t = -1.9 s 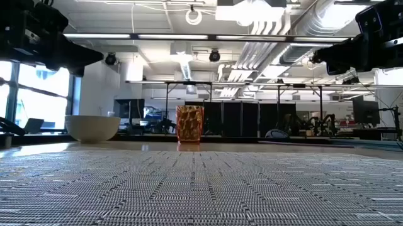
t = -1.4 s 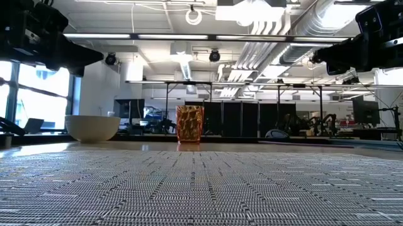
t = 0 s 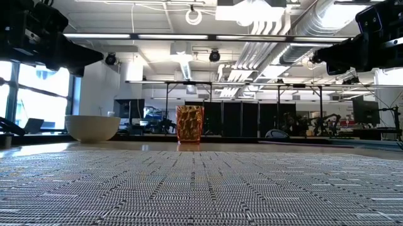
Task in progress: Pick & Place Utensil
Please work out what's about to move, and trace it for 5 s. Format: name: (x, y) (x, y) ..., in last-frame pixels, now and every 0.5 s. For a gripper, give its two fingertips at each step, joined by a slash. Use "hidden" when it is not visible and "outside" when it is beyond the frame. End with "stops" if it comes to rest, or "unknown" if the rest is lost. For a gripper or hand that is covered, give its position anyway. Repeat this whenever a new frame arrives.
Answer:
robot's left gripper: (102, 57)/(102, 57) (104, 53)/(104, 53) (107, 40)/(107, 40) (123, 48)/(123, 48) (150, 65)/(150, 65) (167, 66)/(167, 66) (161, 101)/(173, 97) (169, 118)/(188, 118) (173, 121)/(193, 121) (176, 123)/(196, 122) (180, 131)/(199, 132)

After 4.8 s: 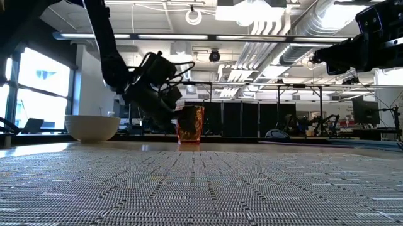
amber faceted cup: (190, 124) (192, 124) (196, 124) (200, 123) (203, 123) (205, 122) (208, 122) (208, 122) (209, 123) (211, 123) (216, 123)
robot's left gripper: (179, 132)/(198, 132) (182, 130)/(199, 131) (190, 128)/(203, 129) (194, 127)/(206, 127) (197, 129)/(209, 130) (200, 124)/(211, 126) (200, 124)/(210, 126) (201, 125)/(211, 127) (200, 128)/(210, 129) (202, 126)/(214, 127) (210, 124)/(221, 125)

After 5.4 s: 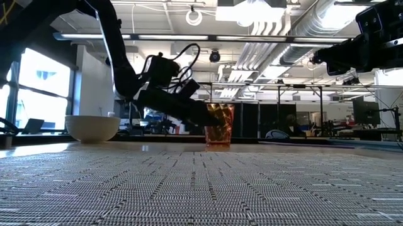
amber faceted cup: (219, 123) (224, 123) (226, 123) (227, 123) (229, 123) (228, 123) (228, 123) (225, 121) (226, 120) (232, 121) (235, 125)
robot's left gripper: (213, 121)/(223, 122) (218, 119)/(227, 120) (218, 119)/(228, 119) (220, 118)/(230, 119) (220, 118)/(229, 120) (221, 118)/(229, 120) (221, 117)/(228, 117) (216, 114)/(222, 115) (218, 113)/(224, 112) (226, 111)/(232, 107) (229, 108)/(237, 105)

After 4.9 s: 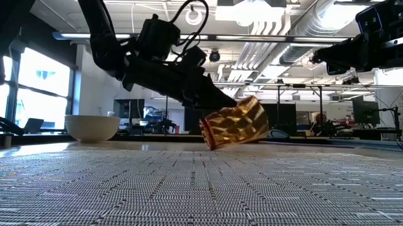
amber faceted cup: (235, 124) (234, 130) (233, 129) (234, 130) (233, 131) (229, 129) (219, 128) (209, 128) (201, 130) stops
robot's left gripper: (230, 105)/(238, 102) (233, 109)/(240, 103) (239, 93)/(248, 88) (252, 100)/(254, 97) (249, 122)/(249, 126) (242, 122)/(241, 127) (237, 115)/(234, 115) (222, 118)/(211, 120) (218, 120)/(201, 123) (215, 119)/(202, 125) (216, 117)/(207, 122)

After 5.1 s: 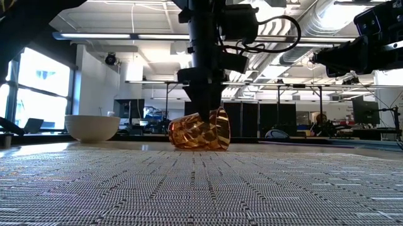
amber faceted cup: (200, 131) (203, 129) (205, 129) (209, 129) (218, 129) (226, 128) (241, 101) (258, 68) (269, 78) (278, 99) (281, 107)
robot's left gripper: (216, 117)/(206, 121) (218, 107)/(209, 106) (210, 98)/(201, 96) (203, 123)/(193, 120) (209, 138)/(200, 140) (212, 141)/(206, 140) (212, 112)/(210, 109) (254, 87)/(256, 72) (280, 120)/(298, 112) (278, 135)/(297, 130) (273, 138)/(293, 137)
robot's right gripper: (315, 59)/(315, 59) (315, 59)/(315, 59) (315, 59)/(315, 59) (315, 59)/(315, 59) (315, 59)/(315, 59) (315, 59)/(315, 59) (315, 59)/(315, 59) (315, 59)/(315, 59) (315, 60)/(314, 61) (314, 54)/(314, 54) (314, 51)/(314, 51)

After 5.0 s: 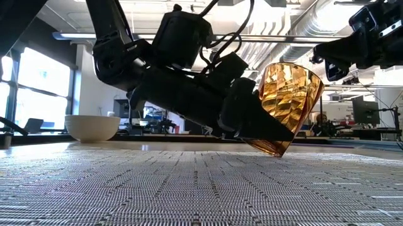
amber faceted cup: (281, 107) (275, 109) (274, 109) (274, 109) (274, 109) (274, 109) (274, 109) (273, 109) (270, 110) (265, 108) (265, 108)
robot's left gripper: (273, 138)/(293, 137) (271, 151)/(290, 154) (264, 154)/(281, 158) (263, 155)/(280, 160) (262, 156)/(279, 161) (261, 153)/(279, 160) (258, 156)/(276, 164) (258, 156)/(274, 162) (253, 153)/(272, 161) (249, 153)/(264, 160) (247, 151)/(262, 161)
robot's right gripper: (314, 51)/(314, 51) (311, 63)/(311, 64) (311, 69)/(310, 69) (311, 70)/(310, 70) (310, 74)/(310, 74) (312, 74)/(312, 75) stops

